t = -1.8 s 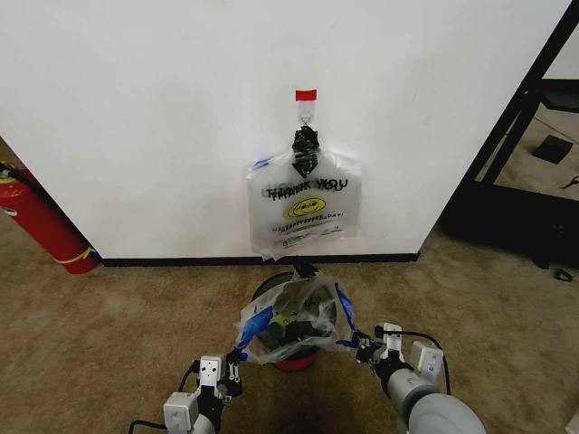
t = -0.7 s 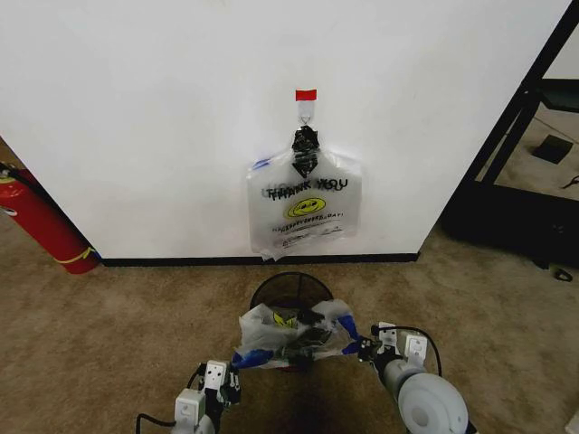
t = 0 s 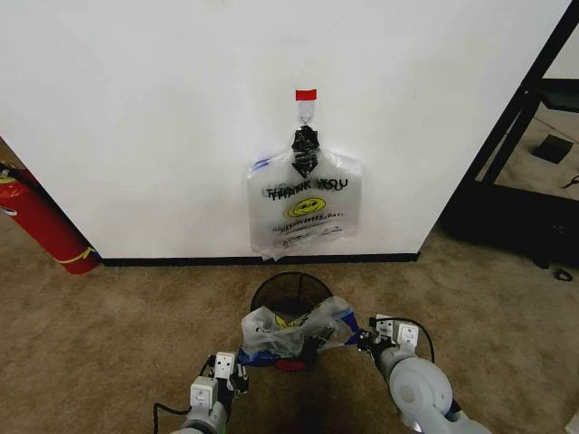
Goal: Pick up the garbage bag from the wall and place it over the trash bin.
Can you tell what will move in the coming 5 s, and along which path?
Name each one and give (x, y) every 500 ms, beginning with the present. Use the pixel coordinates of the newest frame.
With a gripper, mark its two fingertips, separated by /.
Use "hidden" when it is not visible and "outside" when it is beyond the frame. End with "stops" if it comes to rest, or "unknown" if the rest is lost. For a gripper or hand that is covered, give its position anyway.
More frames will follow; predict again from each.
clear plastic bag with blue handles: (298, 333) (299, 332) (301, 332) (301, 333) (300, 335) (299, 337) (299, 337) (299, 337) (301, 337) (303, 329) (293, 309)
black mesh trash bin with red base: (292, 319) (292, 319) (292, 319) (292, 319) (292, 319) (292, 319) (292, 319) (292, 319) (293, 319) (293, 313) (281, 300)
robot's left gripper: (243, 354)/(243, 354) (245, 350)/(245, 350) (238, 355)/(253, 358) (221, 349)/(260, 360) (217, 322)/(258, 332) (238, 277)/(272, 283) (265, 269)/(290, 280) (264, 279)/(283, 287) (271, 282)/(276, 284) (270, 281)/(271, 281) (247, 272)/(249, 272)
robot's right gripper: (362, 331)/(362, 331) (364, 329)/(364, 329) (376, 330)/(364, 327) (406, 329)/(371, 327) (404, 316)/(368, 320) (413, 279)/(377, 284) (424, 281)/(386, 287) (426, 276)/(388, 281) stops

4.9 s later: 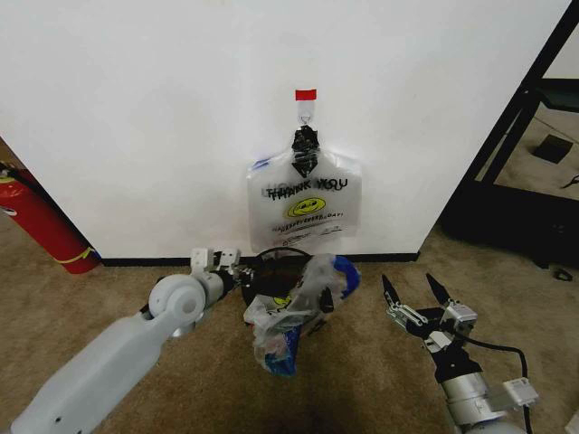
clear plastic bag with blue handles: (297, 310) (290, 306) (301, 306) (303, 312) (307, 313) (312, 315) (314, 317) stops
black mesh trash bin with red base: (285, 300) (275, 302) (283, 303) (284, 308) (289, 308) (293, 310) stops
robot's left gripper: (254, 269)/(255, 269) (233, 281)/(235, 281) (246, 293)/(247, 293) (246, 300)/(247, 299) (254, 300)/(255, 299) (253, 300)/(261, 297) (232, 274)/(260, 269) (275, 268)/(311, 287) (316, 292)/(346, 322) (320, 301)/(332, 314) (320, 317)/(320, 318)
robot's right gripper: (425, 275)/(387, 278) (425, 276)/(388, 277) (427, 280)/(388, 282) (428, 281)/(389, 282) (428, 282)/(390, 283) (427, 282)/(388, 284) (438, 276)/(399, 275) (512, 292)/(463, 279) (494, 298)/(448, 286) (488, 296)/(443, 284) (485, 294)/(440, 283)

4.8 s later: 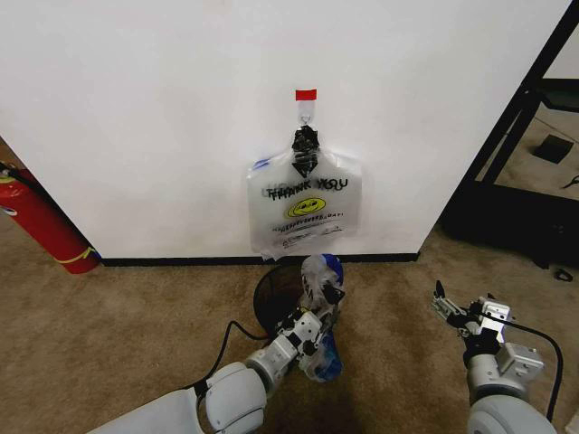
clear plastic bag with blue handles: (316, 317) (317, 316) (315, 314) (316, 314) (317, 315) (315, 314) (315, 315) (315, 316) (319, 309) (325, 306) (332, 303)
black mesh trash bin with red base: (295, 312) (295, 312) (295, 312) (295, 312) (295, 312) (295, 312) (295, 312) (296, 312) (306, 310) (321, 307) (336, 304)
robot's left gripper: (319, 312)/(322, 315) (318, 309)/(319, 309) (298, 305)/(298, 305) (291, 307)/(291, 307) (292, 308)/(292, 308) (290, 308)/(290, 308) (290, 310)/(290, 310) (293, 313)/(293, 313) (287, 303)/(288, 303) (272, 294)/(272, 294) (282, 285)/(294, 292)
robot's right gripper: (485, 295)/(441, 283) (480, 297)/(436, 285) (418, 295)/(382, 293) (373, 299)/(342, 303) (358, 286)/(328, 289) (347, 294)/(318, 295) (336, 297)/(320, 297) (329, 298)/(327, 298) (340, 291)/(340, 291) (362, 289)/(362, 289) (372, 291)/(372, 291)

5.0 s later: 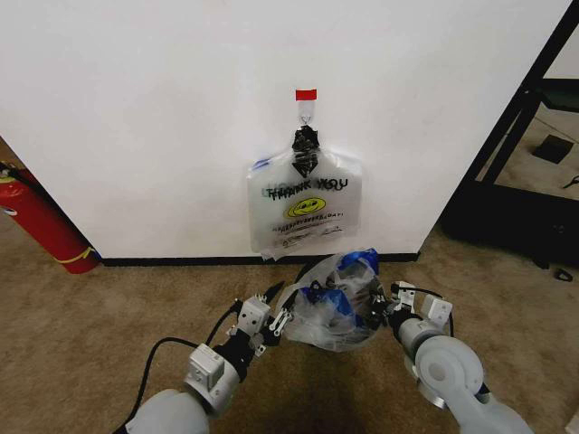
black mesh trash bin with red base: (336, 304) (336, 305) (337, 305) (336, 307) (333, 309) (331, 310) (327, 318) (328, 321) (331, 315) (335, 307) (337, 303)
robot's left gripper: (282, 285)/(294, 292) (279, 259)/(313, 279) (338, 261)/(366, 292) (334, 256)/(353, 276) (338, 260)/(343, 265) (348, 259)/(348, 259) (329, 240)/(329, 240) (310, 240)/(310, 240) (300, 248)/(300, 248) (307, 239)/(311, 242) (304, 220)/(324, 233)
robot's right gripper: (372, 291)/(372, 291) (374, 291)/(373, 291) (376, 295)/(375, 294) (370, 298)/(369, 298) (369, 297)/(369, 297) (368, 300)/(368, 300) (362, 303)/(361, 303) (361, 299)/(361, 299) (371, 286)/(371, 286) (371, 285)/(371, 285) (372, 290)/(372, 290)

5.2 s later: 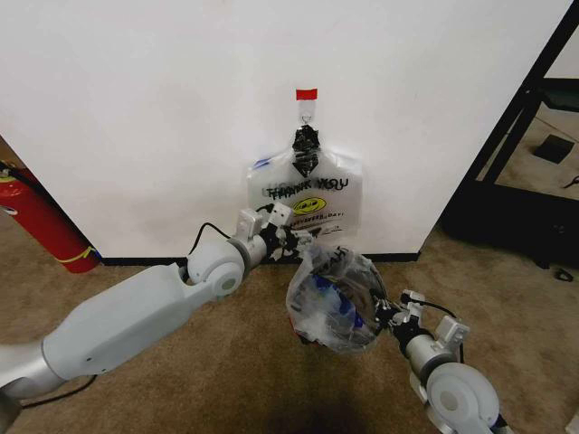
clear plastic bag with blue handles: (335, 297) (328, 297) (330, 297) (332, 298) (333, 299) (334, 300) (334, 300) (341, 293) (347, 284) stops
black mesh trash bin with red base: (337, 302) (331, 301) (334, 299) (337, 300) (337, 301) (337, 301) (337, 300) (342, 295) (350, 287) (355, 283) (356, 284)
robot's left gripper: (291, 213)/(317, 226) (251, 209)/(280, 221) (216, 187)/(248, 201) (296, 243)/(323, 273) (314, 269)/(333, 296) (317, 278)/(326, 292) (319, 287)/(319, 287) (337, 267)/(337, 267) (313, 261)/(313, 261) (299, 285)/(299, 285) (303, 291)/(307, 293)
robot's right gripper: (373, 291)/(373, 291) (367, 291)/(367, 291) (372, 290)/(372, 289) (372, 290)/(372, 290) (374, 291)/(373, 291) (371, 291)/(371, 291) (370, 291)/(370, 291) (379, 289)/(379, 289) (389, 285)/(388, 285) (394, 283)/(394, 283) (394, 285)/(394, 284)

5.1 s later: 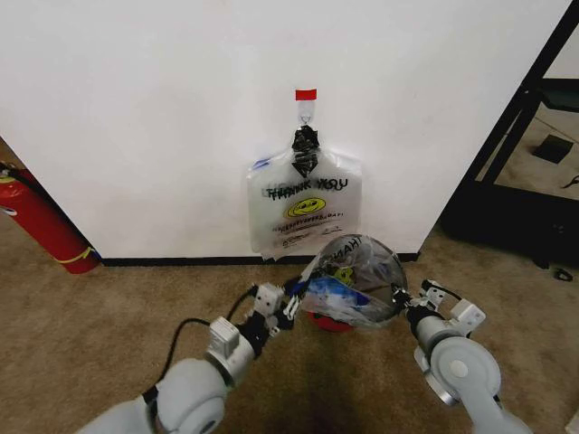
clear plastic bag with blue handles: (351, 282) (354, 284) (354, 288) (353, 288) (353, 288) (356, 291) (359, 295) (359, 292) (357, 288) stops
robot's left gripper: (300, 277)/(308, 282) (290, 251)/(319, 274) (321, 259)/(347, 295) (313, 265)/(334, 294) (322, 282)/(329, 293) (337, 291)/(337, 291) (360, 342)/(360, 342) (357, 349)/(357, 349) (343, 336)/(343, 336) (323, 323)/(323, 323) (316, 304)/(326, 319)

